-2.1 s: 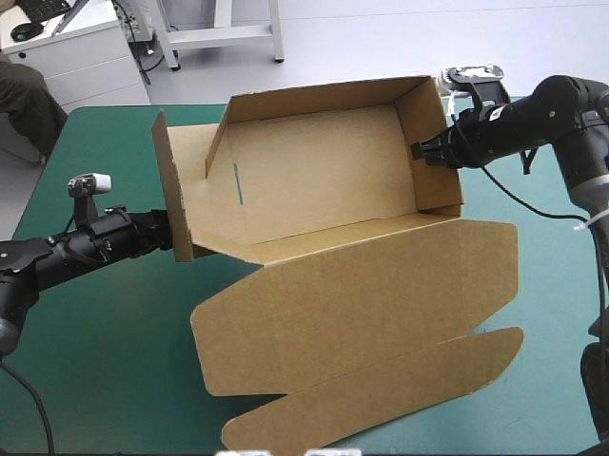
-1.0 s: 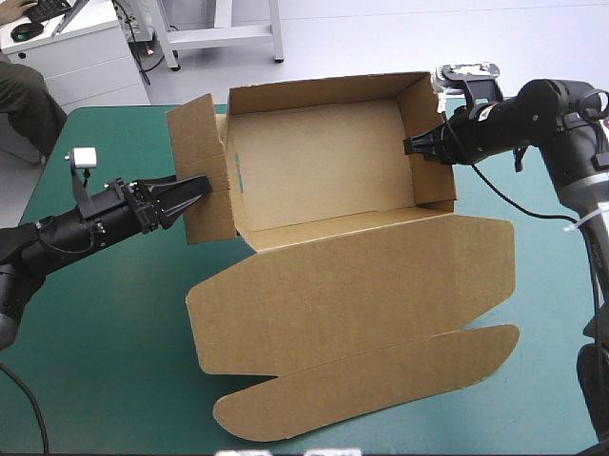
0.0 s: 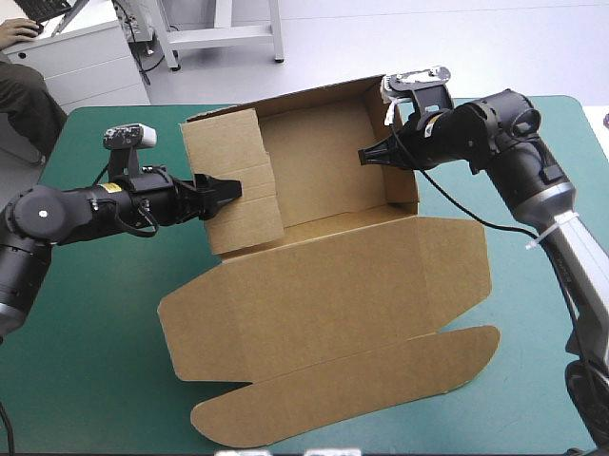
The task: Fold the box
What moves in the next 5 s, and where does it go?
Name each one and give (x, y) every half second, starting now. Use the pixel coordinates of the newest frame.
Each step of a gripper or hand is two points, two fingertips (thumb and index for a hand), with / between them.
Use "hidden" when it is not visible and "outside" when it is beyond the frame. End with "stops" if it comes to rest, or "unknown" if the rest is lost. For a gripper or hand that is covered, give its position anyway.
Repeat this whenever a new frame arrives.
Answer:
brown cardboard box: (324, 263) (318, 267) (316, 266) (320, 282) (323, 297) (328, 308) (326, 312) stops
left gripper: (239, 184)/(240, 192) (241, 183)/(240, 191) (215, 191)/(206, 193) (229, 194)/(220, 195) (243, 197)/(233, 197) (255, 216)/(245, 216) (263, 221)/(239, 219) (272, 214)/(225, 210) (253, 196)/(214, 196) (215, 198)/(200, 213) (176, 199)/(185, 231)
right gripper: (393, 162)/(401, 160) (386, 165)/(394, 163) (388, 167)/(396, 165) (393, 183)/(401, 182) (398, 200)/(407, 199) (401, 214)/(409, 212) (388, 216)/(419, 212) (379, 213)/(430, 211) (383, 208)/(435, 207) (388, 207)/(440, 206) (393, 206)/(445, 205)
human hand: (31, 39)/(38, 31) (29, 37)/(36, 30) (30, 38)/(38, 31) (30, 38)/(38, 31) (30, 38)/(38, 31) (30, 38)/(38, 31) (30, 38)/(38, 31) (30, 38)/(38, 31) (28, 34)/(35, 28) (19, 22)/(27, 16) (11, 10)/(19, 5)

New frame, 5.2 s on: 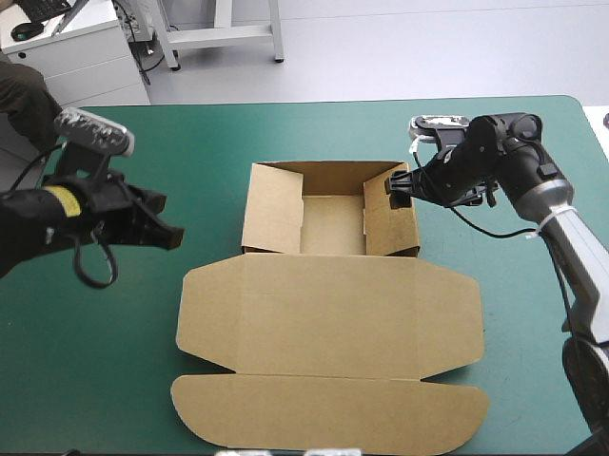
brown cardboard box: (329, 313) (331, 315) (332, 317) (382, 276) (468, 236) (507, 232) (512, 239) (517, 246) stops
left gripper: (164, 199)/(181, 237) (152, 257)/(166, 305) (139, 315)/(151, 373) (135, 339)/(146, 402) (136, 336)/(147, 399) (136, 333)/(147, 396) (137, 330)/(147, 393) (137, 327)/(147, 391) (129, 317)/(144, 382) (121, 328)/(139, 398) (115, 345)/(135, 420)
right gripper: (395, 206)/(446, 205) (397, 217)/(431, 215) (400, 227)/(417, 225) (453, 199)/(462, 196) (554, 171)/(563, 171) (598, 170)/(607, 173) (595, 172)/(607, 180) (592, 175)/(607, 187) (483, 192)/(516, 199) (457, 279)/(487, 261) (469, 375)/(489, 330)

